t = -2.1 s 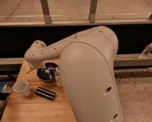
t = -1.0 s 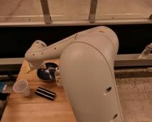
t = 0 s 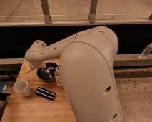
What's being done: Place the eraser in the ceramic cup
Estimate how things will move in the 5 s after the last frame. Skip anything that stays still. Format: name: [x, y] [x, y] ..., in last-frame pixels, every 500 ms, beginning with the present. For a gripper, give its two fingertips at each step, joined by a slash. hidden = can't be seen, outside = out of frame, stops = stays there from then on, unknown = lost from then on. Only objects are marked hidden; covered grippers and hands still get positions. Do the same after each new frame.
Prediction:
robot's right gripper: [28, 73]/[43, 68] [26, 81]/[40, 73] [30, 84]/[45, 76] [31, 91]/[45, 83] [31, 91]/[45, 82] [32, 95]/[44, 85] [34, 97]/[46, 88] [33, 99]/[45, 89] [35, 97]/[41, 92] [38, 95]/[39, 95] [39, 89]/[39, 89]

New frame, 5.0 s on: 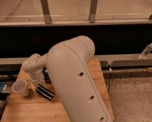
black and white striped eraser: [45, 92] [43, 81] [39, 70] [28, 63] [23, 63] [22, 66] [24, 73] [20, 75] [18, 76] [16, 78] [15, 81]
robot's right gripper: [39, 89]/[39, 89] [40, 77]/[41, 76] [32, 65]/[33, 65] [20, 58]/[21, 58] [13, 61]/[14, 60] [13, 62]/[14, 62] [15, 69]/[17, 68] [12, 70]/[13, 69] [11, 71]/[12, 70] [6, 74]/[8, 73] [4, 76]/[5, 75]

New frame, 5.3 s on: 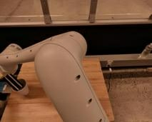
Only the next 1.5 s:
robot's right gripper: [5, 77]/[7, 76] [5, 79]/[13, 75] [3, 78]/[15, 74] outside/[17, 72]

